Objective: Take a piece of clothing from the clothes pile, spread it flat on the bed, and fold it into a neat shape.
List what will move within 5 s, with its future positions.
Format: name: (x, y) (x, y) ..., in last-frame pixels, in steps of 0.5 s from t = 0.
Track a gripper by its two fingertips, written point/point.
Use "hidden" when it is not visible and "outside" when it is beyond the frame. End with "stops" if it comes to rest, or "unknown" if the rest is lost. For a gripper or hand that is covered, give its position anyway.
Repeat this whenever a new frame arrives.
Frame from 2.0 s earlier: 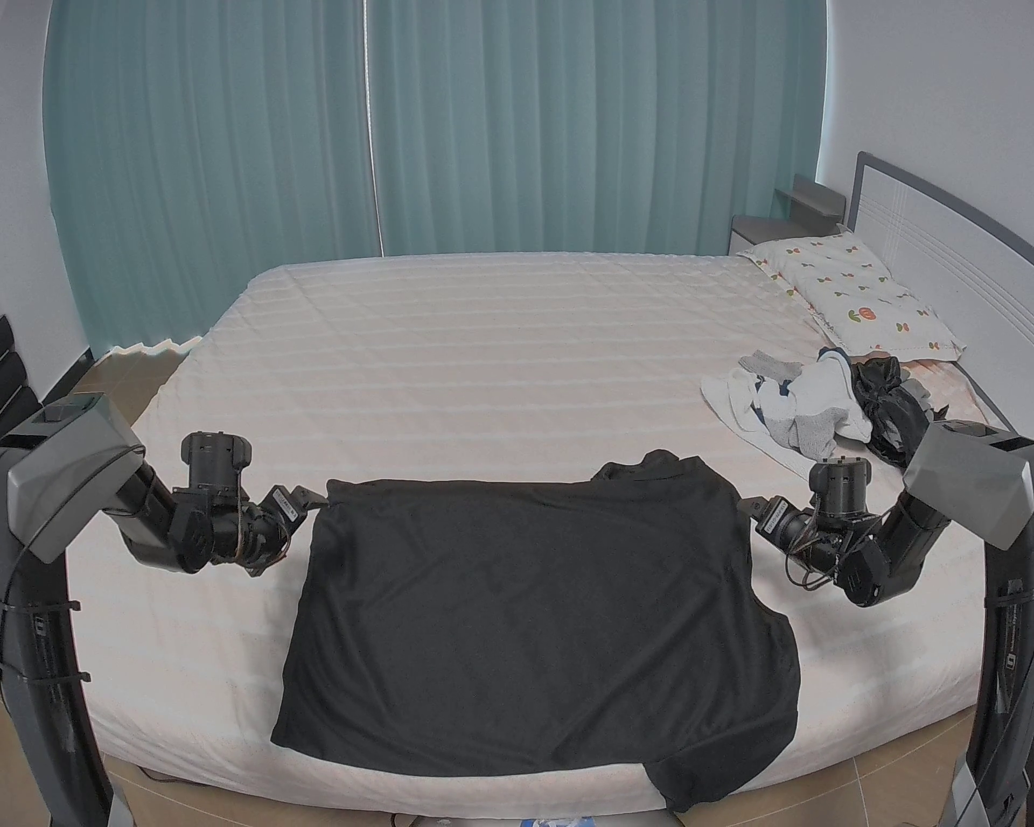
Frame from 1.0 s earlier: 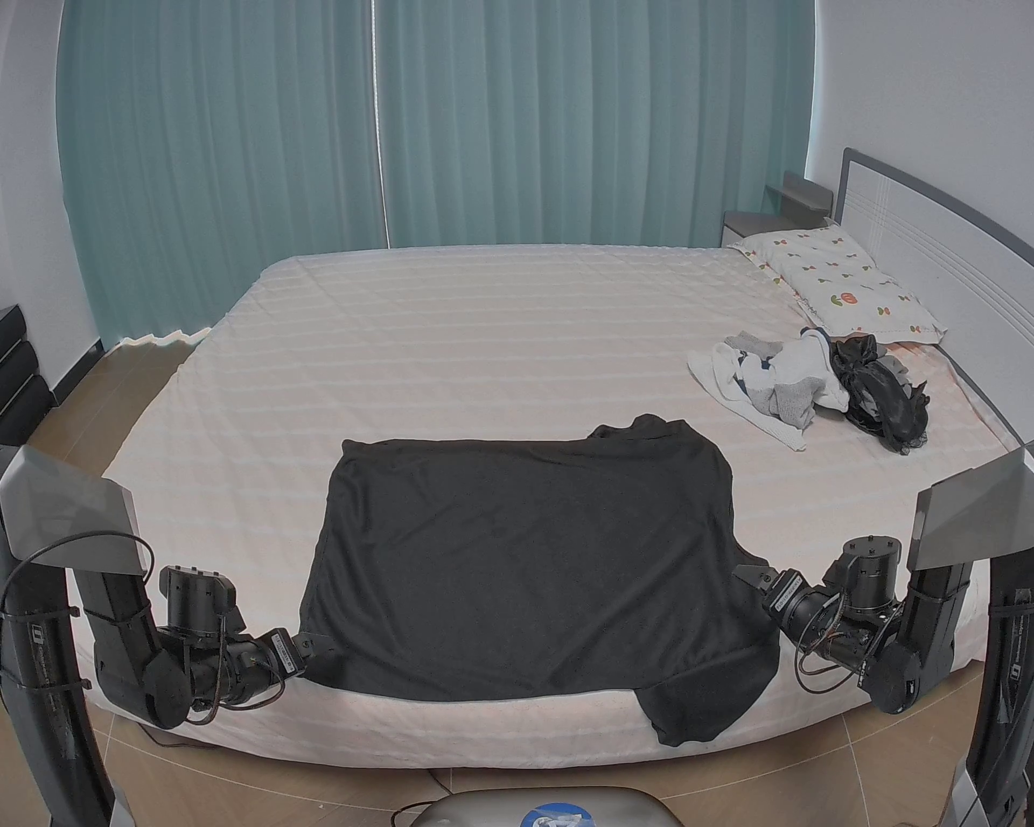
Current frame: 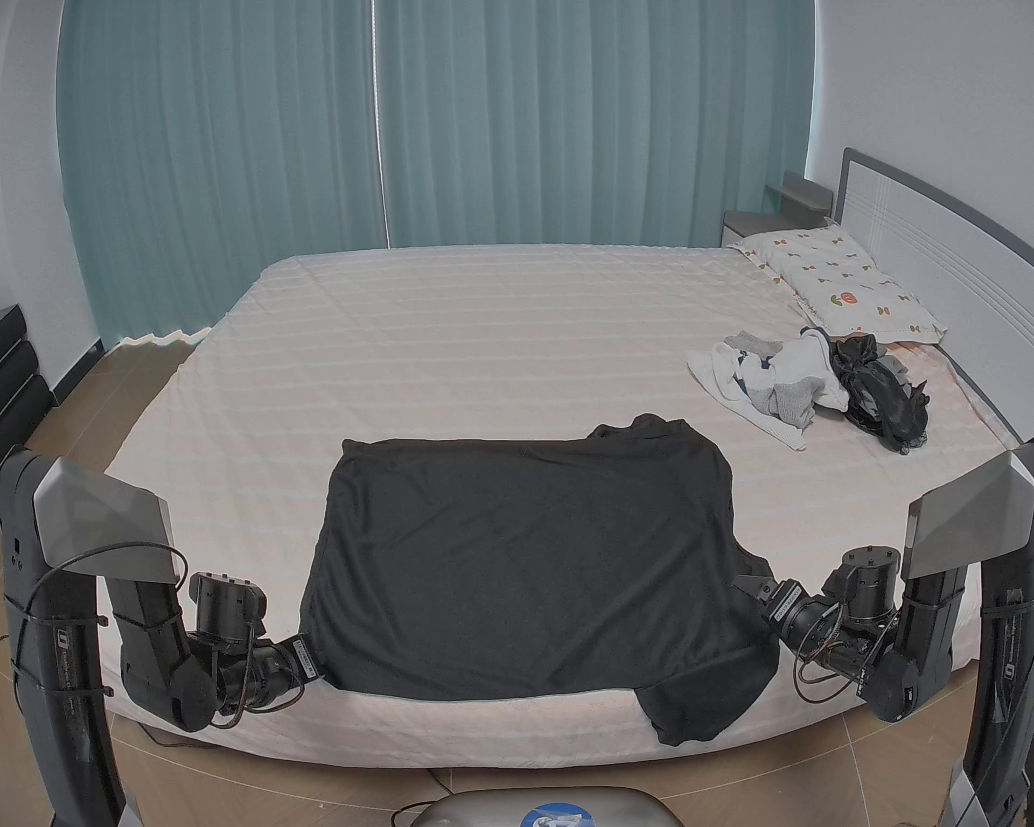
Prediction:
robot's left gripper: (307, 664)/(324, 657) (305, 657)/(309, 654) (304, 650)/(308, 647) (303, 629)/(306, 626) (307, 612)/(311, 609) (310, 616)/(314, 613) (310, 617)/(314, 613) (310, 617)/(314, 613) (309, 620)/(312, 616) (291, 639)/(295, 637) (282, 676)/(286, 675)
robot's right gripper: (739, 577)/(774, 618) (749, 597)/(789, 628) (745, 607)/(785, 633) (758, 573)/(760, 575) (732, 536)/(746, 544) (748, 553)/(786, 577) (729, 609)/(770, 622) (721, 620)/(750, 627) (758, 621)/(760, 621) (790, 627)/(792, 627) (800, 647)/(801, 647)

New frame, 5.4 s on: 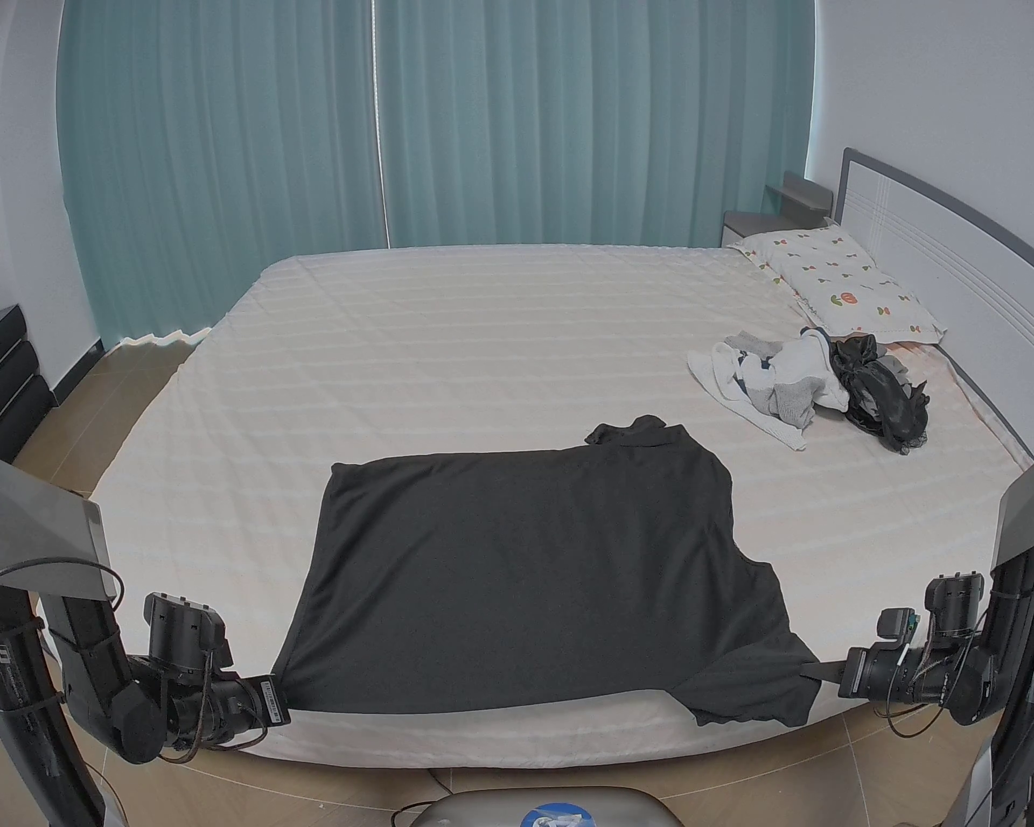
black T-shirt: (543, 581) (544, 603) (543, 592) (540, 572) (538, 565) stops
robot's left gripper: (278, 697)/(282, 696) (270, 730)/(275, 730) (269, 690)/(274, 690) (274, 628)/(278, 626) (277, 615)/(281, 613) (281, 607)/(285, 605) (277, 596)/(282, 594) (295, 592)/(298, 590) (307, 590)/(310, 589) (295, 597)/(335, 578) (283, 587)/(331, 552)
robot's right gripper: (806, 664)/(808, 664) (820, 685)/(823, 684) (820, 640)/(822, 640) (801, 607)/(803, 607) (783, 574)/(785, 574) (788, 550)/(790, 550) (790, 552)/(791, 552) (778, 554)/(780, 554) (770, 564)/(772, 564) (752, 564)/(777, 572) (757, 544)/(788, 562)

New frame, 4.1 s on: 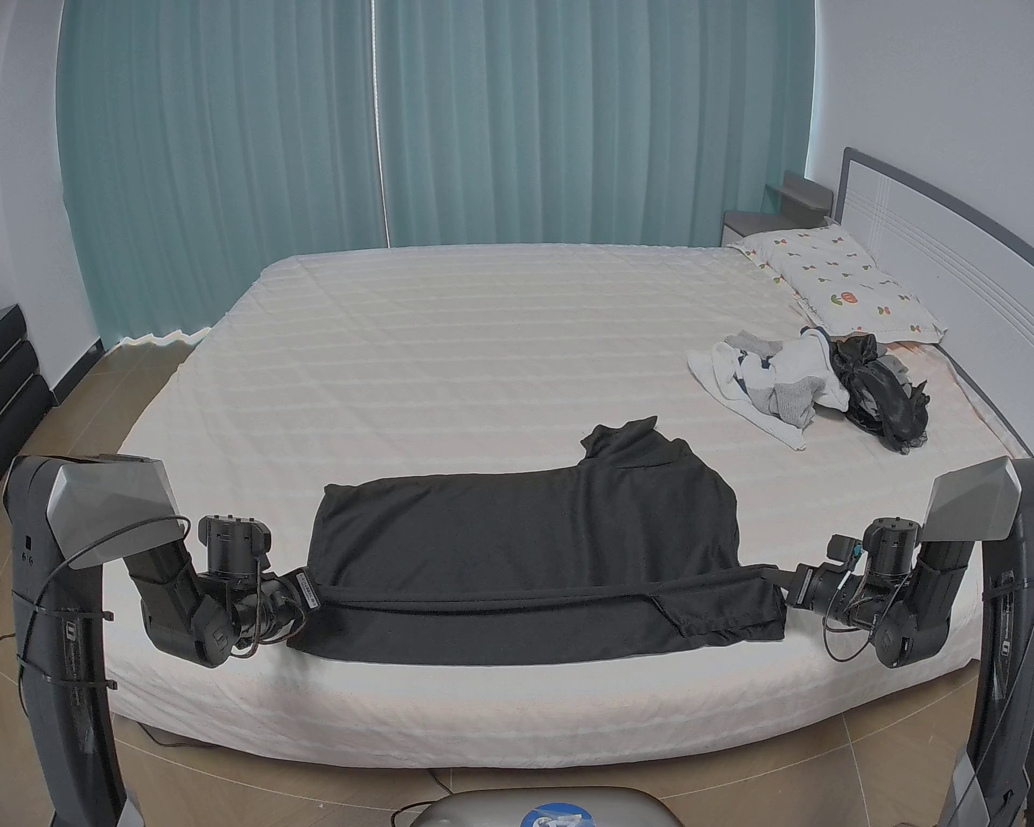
robot's left gripper: (308, 590)/(312, 589) (289, 599)/(341, 574) (281, 582)/(327, 544) (304, 591)/(344, 541) (332, 614)/(384, 572) (336, 599)/(388, 560) (335, 564)/(380, 518) (323, 551)/(359, 497) (315, 567)/(346, 510) (296, 571)/(323, 513) (303, 579)/(333, 521)
robot's right gripper: (768, 567)/(770, 567) (747, 563)/(781, 574) (756, 543)/(788, 561) (754, 547)/(784, 571) (754, 545)/(781, 574) (753, 543)/(780, 571) (749, 545)/(777, 572) (744, 537)/(774, 566) (704, 520)/(737, 552) (585, 547)/(635, 579) (588, 532)/(636, 568)

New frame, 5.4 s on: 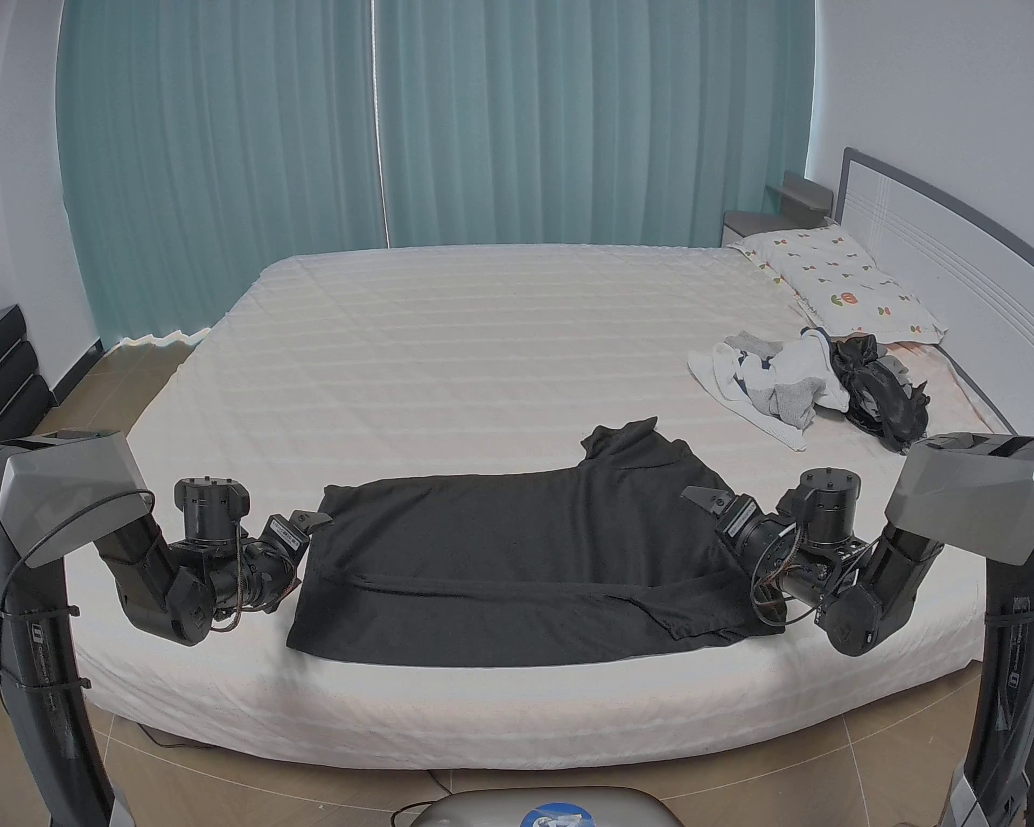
black T-shirt: (536, 562) (536, 596) (536, 605) stops
robot's left gripper: (298, 578)/(328, 520) (295, 578)/(324, 520) (292, 557)/(323, 501) (291, 517)/(332, 475) (303, 518)/(350, 484) (308, 526)/(355, 494) (325, 513)/(329, 510) (321, 509)/(324, 506) stops
robot's right gripper: (690, 488)/(723, 535) (720, 493)/(750, 540) (725, 495)/(754, 542) (723, 501)/(753, 547) (723, 503)/(753, 549) (721, 505)/(751, 551) (723, 495)/(756, 537) (705, 481)/(753, 506) (688, 462)/(737, 474) (665, 467)/(713, 477) (666, 471)/(714, 481)

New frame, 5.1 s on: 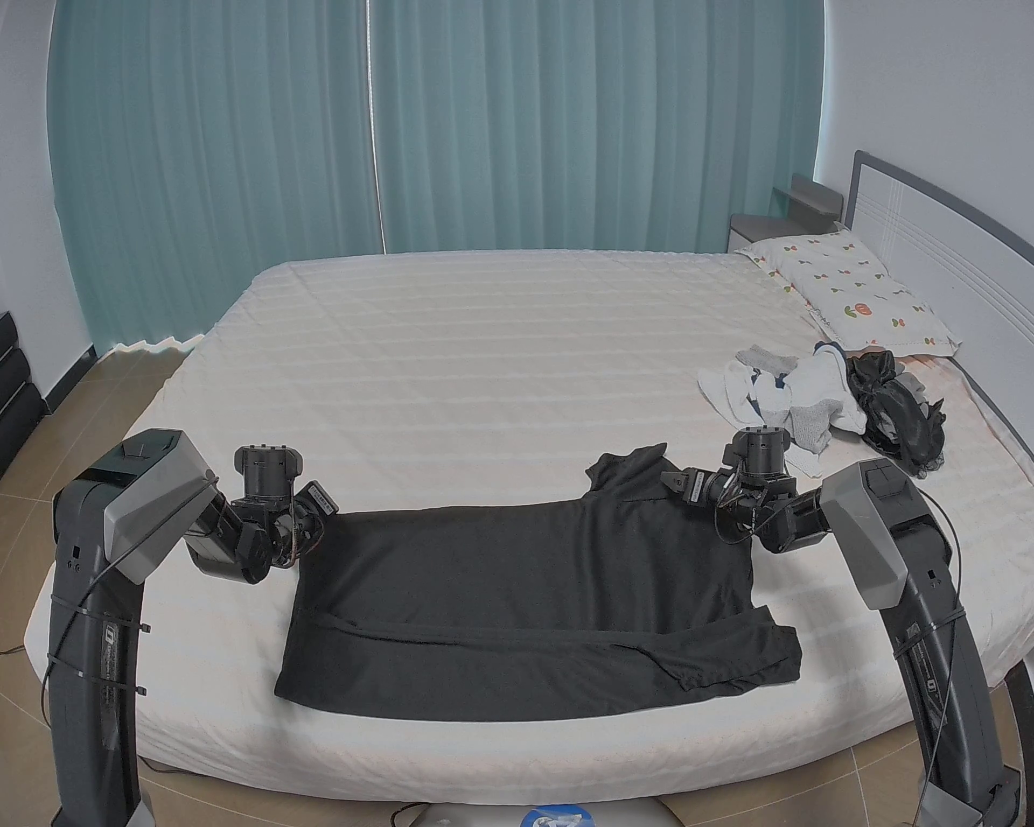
robot's left gripper: (317, 511)/(320, 508) (316, 510)/(319, 507) (308, 500)/(311, 498) (297, 491)/(300, 488) stops
robot's right gripper: (667, 471)/(714, 480) (692, 468)/(695, 469) (700, 453)/(703, 454) (700, 447)/(703, 447) (706, 442)/(708, 443) (714, 441)/(716, 442) (713, 442)/(716, 443) (717, 448)/(719, 449) (719, 451)/(722, 452) (723, 459)/(725, 460) (731, 454)/(733, 455)

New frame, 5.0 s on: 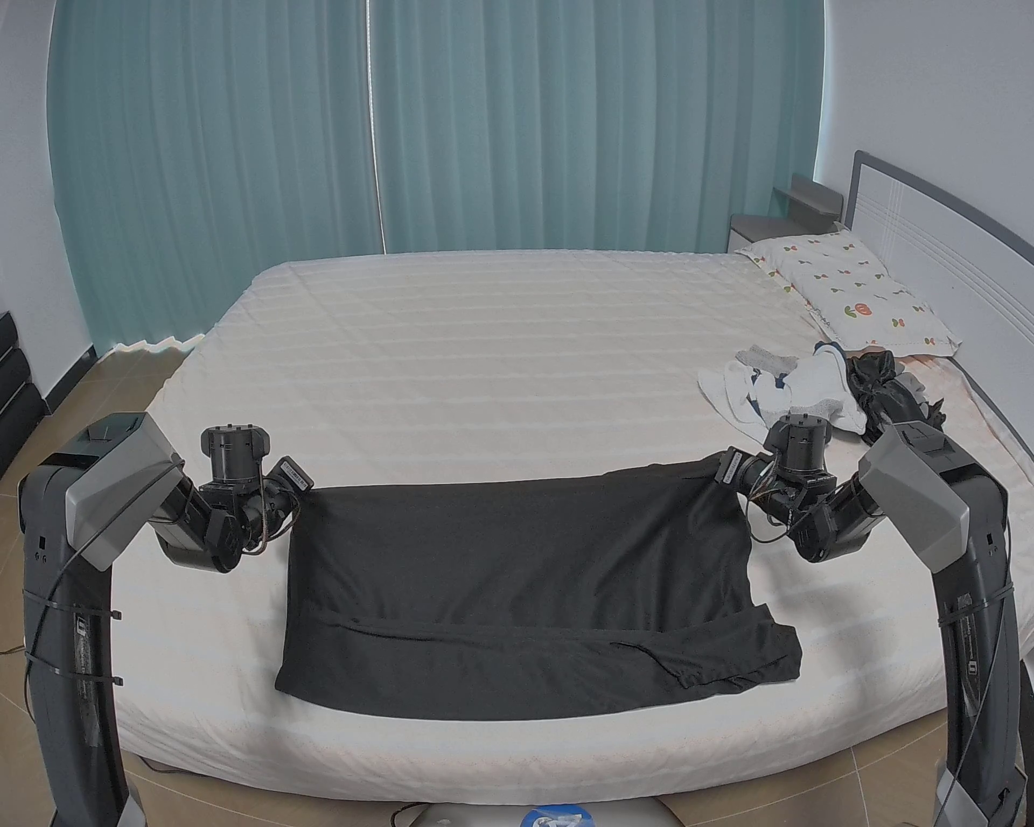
black T-shirt: (533, 593) (533, 593) (533, 594) (533, 596) (535, 608) (537, 618) (538, 622) stops
robot's left gripper: (296, 487)/(299, 484) (292, 489)/(295, 486) (291, 483)/(294, 480) (298, 484)/(301, 481) (301, 508)/(304, 505) (296, 528)/(300, 527) (302, 564)/(305, 563) (295, 573)/(299, 573) (296, 592)/(300, 593) (298, 600)/(301, 601) (298, 601)/(302, 601)
robot's right gripper: (731, 454)/(733, 455) (732, 454)/(735, 455) (735, 455)/(738, 456) (732, 465)/(735, 467) (739, 481)/(741, 482) (737, 515)/(739, 516) (738, 533)/(741, 534) (743, 546)/(746, 546) (745, 566)/(748, 567) (743, 586)/(746, 586) (741, 587)/(744, 587)

